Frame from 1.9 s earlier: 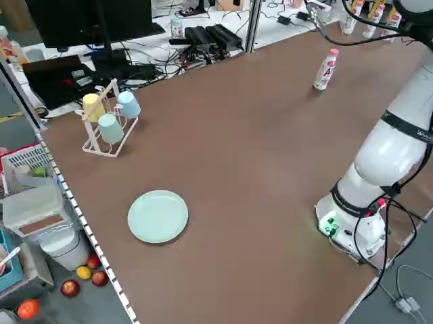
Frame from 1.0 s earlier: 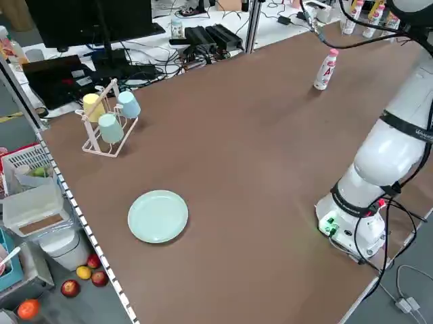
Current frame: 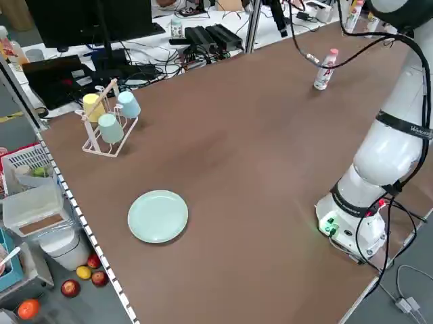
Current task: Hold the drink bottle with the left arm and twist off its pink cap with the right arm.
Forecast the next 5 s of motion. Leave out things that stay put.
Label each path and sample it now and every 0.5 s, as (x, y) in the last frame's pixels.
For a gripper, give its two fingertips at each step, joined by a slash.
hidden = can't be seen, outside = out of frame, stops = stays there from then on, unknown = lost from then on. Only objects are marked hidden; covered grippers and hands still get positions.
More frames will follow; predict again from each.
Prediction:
black robot gripper: (277, 22)/(285, 36) (277, 44)/(295, 53) (281, 61)/(305, 65) (293, 70)/(313, 71) (301, 75)/(319, 74) (306, 79)/(323, 76) (310, 82)/(327, 79) (312, 84)/(329, 80) stops

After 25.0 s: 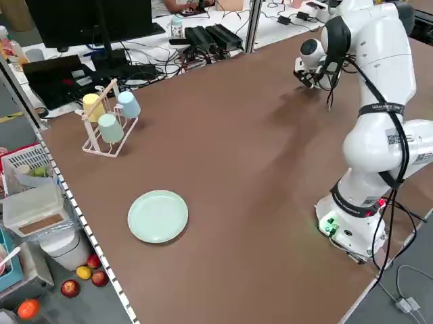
black robot gripper: (311, 88)/(329, 81) (311, 88)/(329, 81) (311, 88)/(329, 81) (311, 88)/(329, 81) (311, 88)/(329, 81) (310, 88)/(328, 81) (308, 86)/(327, 82) (307, 85)/(325, 82) (297, 81)/(315, 83) (282, 73)/(299, 85) (267, 66)/(283, 87)

